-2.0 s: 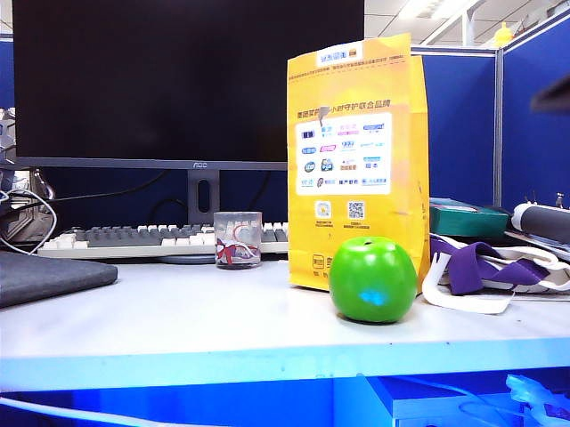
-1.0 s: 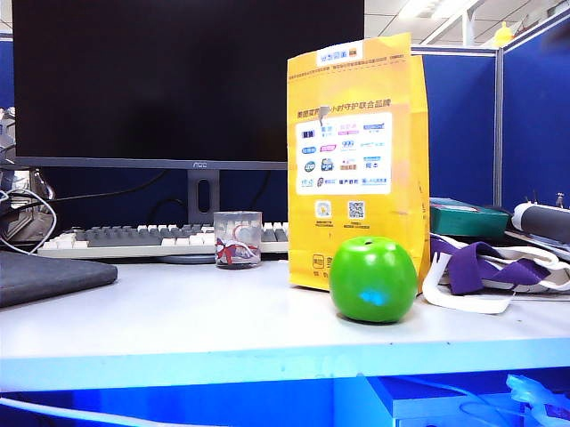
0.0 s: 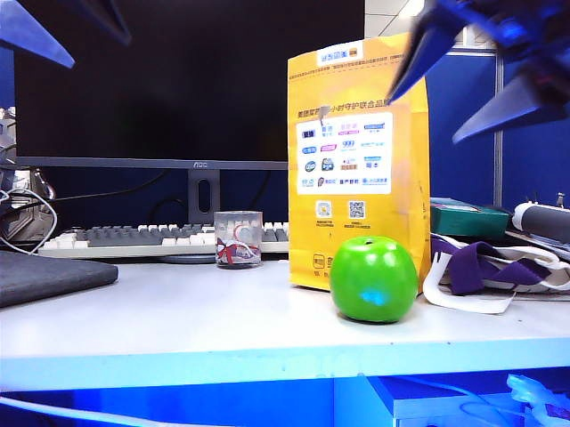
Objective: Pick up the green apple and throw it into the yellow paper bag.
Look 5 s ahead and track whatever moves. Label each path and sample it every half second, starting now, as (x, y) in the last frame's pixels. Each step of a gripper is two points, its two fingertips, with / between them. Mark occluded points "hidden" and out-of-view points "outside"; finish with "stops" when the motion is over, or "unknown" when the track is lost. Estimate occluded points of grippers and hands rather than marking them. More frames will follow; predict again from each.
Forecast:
green apple: (373, 279) (373, 279) (373, 279) (373, 279) (373, 279) (373, 279) (370, 279) (359, 279) (339, 250) (311, 164) (302, 8)
robot's left gripper: (70, 59)/(123, 37) (77, 74)/(124, 52) (81, 82)/(128, 59) (81, 82)/(128, 59) (82, 81)/(129, 59) (82, 81)/(129, 58) (82, 80)/(130, 57) (84, 85)/(132, 62) (85, 88)/(133, 66) (87, 92)/(135, 69) (94, 93)/(141, 72)
robot's right gripper: (402, 90)/(468, 127) (387, 138)/(453, 163) (379, 188)/(444, 208) (357, 231)/(419, 250) (353, 241)/(415, 259) (354, 241)/(413, 259) (345, 235)/(406, 258) (336, 252)/(397, 275) (331, 257)/(379, 276) (302, 195)/(346, 228) outside

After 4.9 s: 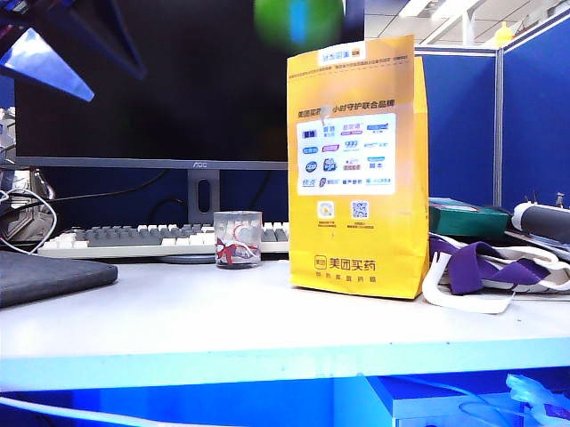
green apple: (298, 7) (329, 19) hidden hidden hidden hidden hidden hidden hidden hidden hidden
robot's left gripper: (92, 95)/(140, 74) (105, 71)/(152, 49) (108, 62)/(157, 37) (114, 59)/(162, 31) outside outside outside outside outside outside outside
robot's right gripper: outside outside (332, 30)/(369, 25) (326, 14)/(374, 7) outside outside outside/(533, 12) outside/(533, 13) (489, 92)/(554, 111) (555, 58)/outside outside

